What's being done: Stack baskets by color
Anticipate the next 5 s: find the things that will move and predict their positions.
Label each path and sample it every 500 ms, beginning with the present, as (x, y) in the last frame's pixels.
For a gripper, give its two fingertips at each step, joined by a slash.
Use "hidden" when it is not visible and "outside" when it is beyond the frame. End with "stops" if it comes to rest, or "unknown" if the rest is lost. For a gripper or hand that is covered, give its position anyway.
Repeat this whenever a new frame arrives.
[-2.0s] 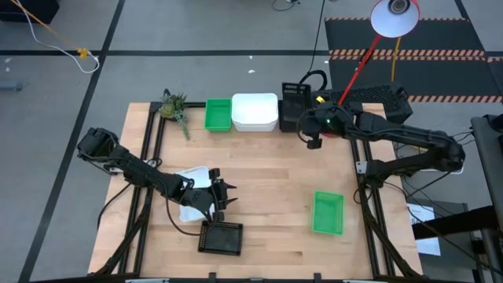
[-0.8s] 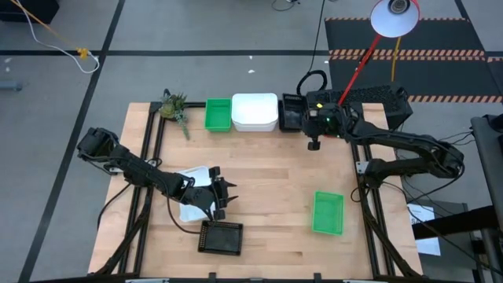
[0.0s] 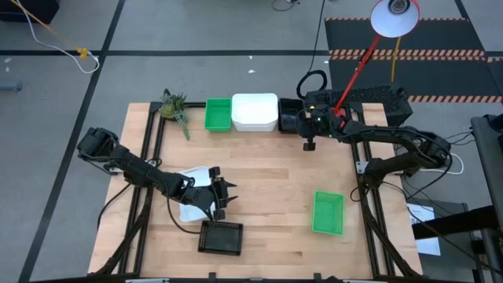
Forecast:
robot's left gripper: (237, 186)/(238, 196) (237, 186)/(238, 196) (237, 187)/(238, 198) (237, 189)/(238, 199) (237, 189)/(238, 199) (236, 193)/(237, 203) (233, 203)/(233, 213) stops
robot's right gripper: (295, 125)/(295, 124) (295, 124)/(296, 120) (294, 125)/(294, 122) (295, 126)/(295, 125) (289, 135)/(289, 134) (293, 170)/(293, 169) (294, 200)/(294, 199) (295, 217)/(295, 216) (315, 243)/(316, 236) (332, 240)/(334, 233) (335, 231)/(336, 228)

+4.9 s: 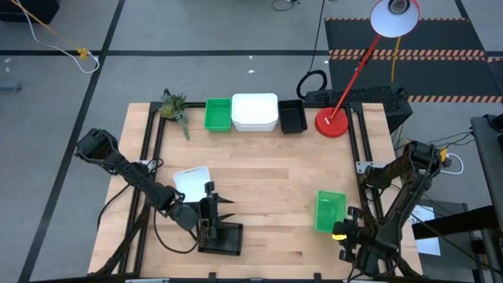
green plastic basket: (331, 211) (318, 206) (294, 181) (287, 177) (281, 172) (274, 168) (276, 169) (271, 163) (252, 144) (235, 125) (218, 105)
robot's left gripper: (235, 204)/(235, 215) (242, 204)/(242, 215) (249, 199)/(247, 213) (263, 186)/(261, 203) (270, 184)/(269, 196) (269, 185)/(268, 188) (266, 184)/(266, 188) (263, 184)/(263, 184) (243, 160)/(243, 161) (218, 132)/(218, 132) (211, 124)/(212, 125)
robot's right gripper: (336, 232)/(337, 227) (322, 224)/(322, 224) (299, 200)/(299, 200) (292, 191)/(292, 191) (281, 188)/(281, 188) (279, 188)/(279, 187) (276, 189)/(276, 188) (273, 195)/(274, 188) (289, 208)/(289, 198) (293, 217)/(293, 206) (293, 217)/(293, 206)

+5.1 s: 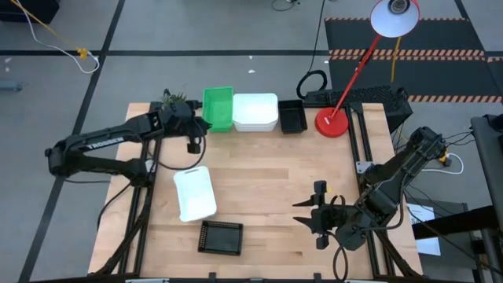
robot's left gripper: (211, 125)/(211, 125) (210, 125)/(210, 126) (210, 122)/(210, 123) (211, 122)/(211, 123) (211, 124)/(211, 125) (209, 121)/(209, 125) (210, 117)/(211, 126) (209, 115)/(211, 125) (208, 157)/(210, 169) (191, 199)/(187, 210) (181, 203)/(177, 209)

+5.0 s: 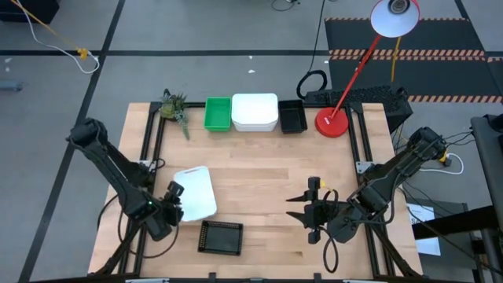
white plastic basket: (195, 193) (197, 188) (199, 182) (203, 175) (219, 159) (239, 121) (250, 99) (252, 99) (253, 101) stops
robot's left gripper: (181, 203)/(177, 209) (192, 208)/(192, 209) (198, 193)/(197, 197) (197, 191)/(196, 194) (213, 182)/(213, 182) (238, 139)/(238, 139) (251, 117)/(251, 117) stops
robot's right gripper: (286, 211)/(286, 200) (285, 212)/(285, 202) (285, 213)/(285, 202) (285, 214)/(285, 204) (285, 214)/(285, 203) (289, 218)/(289, 207) (301, 225)/(300, 214) stops

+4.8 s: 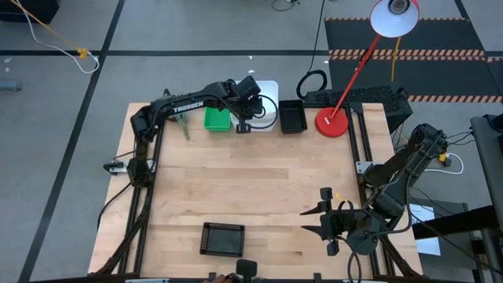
robot's left gripper: (252, 115)/(252, 115) (253, 112)/(253, 115) (253, 115)/(253, 116) (253, 114)/(253, 121) (252, 116)/(252, 121) (252, 115)/(252, 115) (250, 117)/(250, 117) (251, 118)/(251, 119) (252, 119)/(252, 120) (253, 115)/(253, 119) (256, 121)/(256, 126)

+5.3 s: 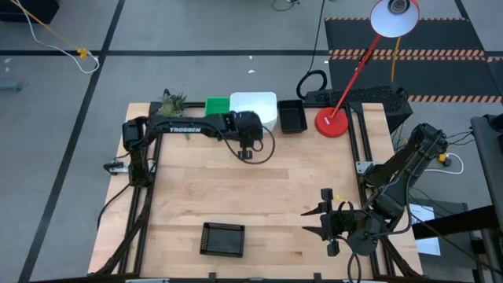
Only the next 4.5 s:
black plastic basket: (222, 240) (222, 240) (222, 240) (222, 240) (222, 240) (222, 240) (224, 233) (231, 218) (248, 203) (266, 186)
robot's left gripper: (254, 134)/(254, 139) (247, 129)/(247, 131) (248, 127)/(248, 129) (236, 159)/(237, 160) (211, 162)/(212, 163) (210, 162)/(210, 164) (213, 159)/(214, 161) stops
robot's right gripper: (302, 227)/(301, 216) (301, 225)/(301, 214) (300, 223)/(300, 213) (277, 229)/(276, 218) (257, 236)/(252, 228) (246, 244)/(240, 237) (242, 242)/(240, 239) (241, 236)/(241, 236) (255, 218)/(255, 218) (270, 204)/(270, 204)

